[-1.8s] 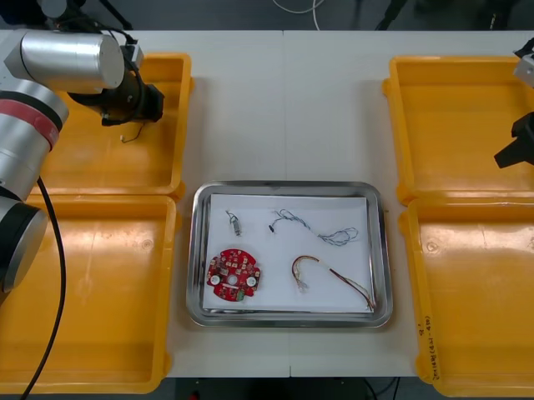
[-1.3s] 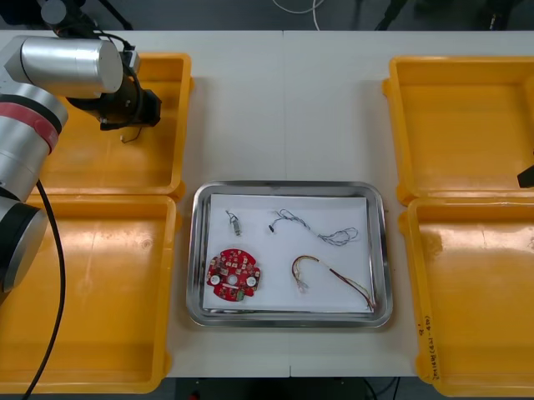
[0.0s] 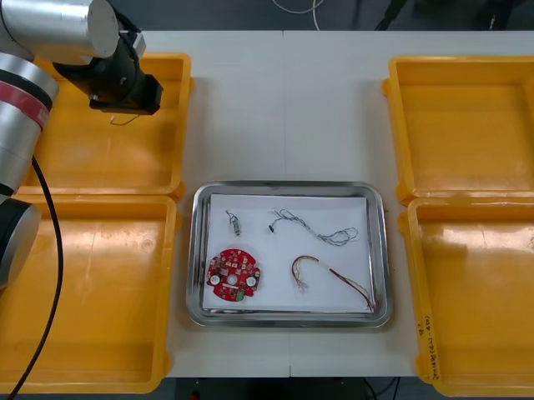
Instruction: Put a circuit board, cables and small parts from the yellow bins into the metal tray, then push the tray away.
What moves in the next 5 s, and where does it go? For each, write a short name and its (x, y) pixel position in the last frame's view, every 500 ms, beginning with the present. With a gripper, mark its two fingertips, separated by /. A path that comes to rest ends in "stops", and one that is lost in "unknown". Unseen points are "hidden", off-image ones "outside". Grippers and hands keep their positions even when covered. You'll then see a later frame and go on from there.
small silver part with long black wire: (133, 111) (127, 113) (137, 131) (178, 160) (226, 194) (240, 210) (241, 216) (240, 223) stops
robot's left gripper: (147, 111)/(141, 110) (143, 113)/(138, 112) (153, 131)/(147, 130) (200, 157)/(193, 157) (243, 186)/(236, 187) (257, 201)/(251, 201) (255, 208)/(249, 208) (260, 215)/(238, 216) (263, 216)/(237, 217) (237, 196)/(208, 200) (182, 145)/(152, 145)

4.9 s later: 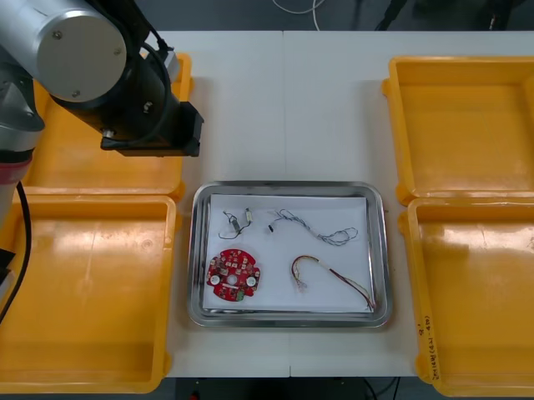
robot's left gripper: (195, 151)/(165, 151) (134, 125)/(103, 128) (93, 162)/(64, 162) (60, 193)/(30, 195) (44, 208)/(13, 207) stops
robot's right gripper: outside outside outside (530, 207)/outside (498, 210)/(528, 207) (432, 218)/(458, 206) (369, 244)/(388, 221) (311, 277)/(323, 247) (304, 307)/(310, 274) (290, 315)/(294, 283) (293, 323)/(295, 292)

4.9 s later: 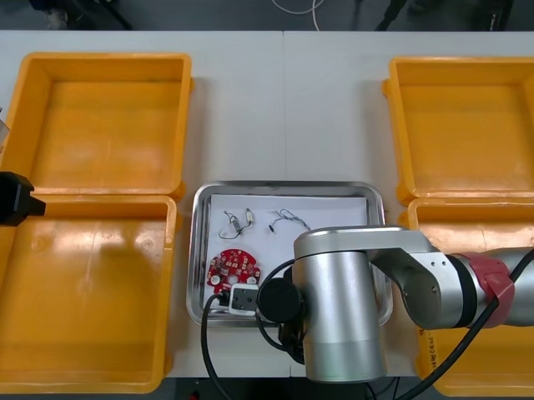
small silver part with long black wire: (239, 225) (239, 225) (239, 225) (242, 223) (244, 222) (244, 217) (240, 211) (235, 202) (233, 188) (234, 172) (236, 154)
metal tray: (289, 253) (289, 253) (289, 253) (290, 253) (290, 252) (289, 248) (286, 239) (283, 227) (281, 212) (279, 196) (279, 178)
red circuit board: (234, 275) (234, 275) (234, 275) (234, 273) (235, 271) (234, 266) (232, 259) (229, 250) (227, 235) (226, 216) (226, 198)
thin grey cable: (315, 229) (315, 229) (315, 229) (316, 229) (318, 229) (317, 225) (313, 216) (307, 205) (304, 191) (303, 176) (303, 162)
multicoloured cable with white connector: hidden (329, 278) (329, 278) (329, 279) (330, 279) (328, 275) (326, 265) (322, 251) (319, 237) (316, 222) (315, 206)
small grey part with short wires: (234, 223) (234, 223) (234, 223) (237, 221) (239, 219) (238, 214) (234, 207) (228, 200) (226, 185) (227, 168) (228, 150)
robot's right gripper: (293, 324)/(296, 293) (293, 332)/(294, 301) (288, 336)/(290, 306) (284, 330)/(285, 313) (283, 323)/(284, 315) (282, 317)/(282, 308) (280, 309)/(280, 301) (280, 297)/(280, 288) (275, 276)/(275, 268) (273, 259)/(273, 252) (269, 239)/(270, 232)

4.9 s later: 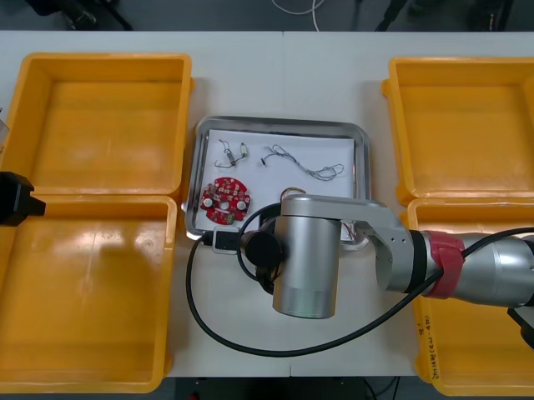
small silver part with long black wire: (235, 157) (238, 144) (253, 131) (255, 119) (258, 108) (254, 97) (246, 93) (251, 83) (253, 78) (255, 72) (255, 72)
metal tray: (279, 181) (280, 168) (293, 154) (294, 142) (296, 130) (294, 118) (288, 110) (291, 101) (292, 96) (293, 91) (293, 91)
red circuit board: (225, 201) (229, 188) (242, 172) (244, 159) (246, 145) (244, 135) (240, 130) (244, 120) (245, 114) (246, 107) (246, 107)
thin grey cable: (303, 164) (305, 152) (318, 140) (319, 129) (321, 118) (316, 105) (308, 95) (313, 89) (315, 84) (316, 79) (316, 79)
multicoloured cable with white connector: (315, 208) (317, 195) (330, 182) (330, 169) (331, 157) (329, 143) (324, 133) (325, 126) (325, 122) (325, 117) (325, 117)
small grey part with short wires: (228, 152) (230, 141) (245, 127) (248, 114) (251, 102) (247, 93) (239, 89) (245, 78) (247, 72) (249, 67) (249, 67)
robot's right gripper: (270, 244)/(271, 237) (272, 230)/(273, 223) (285, 216)/(286, 209) (287, 200)/(288, 194) (290, 185)/(291, 178) (287, 175)/(287, 169) (284, 168)/(284, 162) (286, 156)/(286, 150) (287, 147)/(288, 141) stops

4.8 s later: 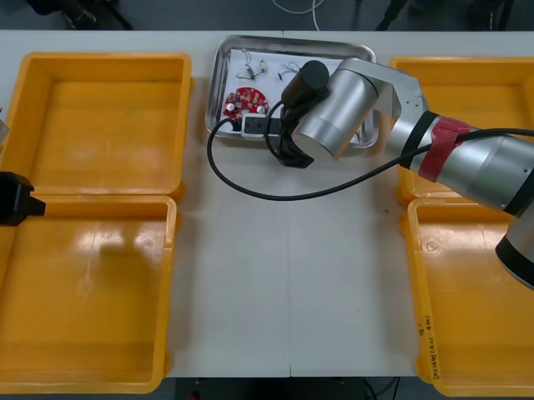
robot's right gripper: (286, 144)/(286, 138) (286, 144)/(287, 137) (290, 152)/(292, 131) (298, 156)/(303, 133) (322, 156)/(328, 134) (352, 141)/(372, 120) (407, 168)/(436, 157) (478, 179)/(511, 177) (516, 194)/outside outside outside

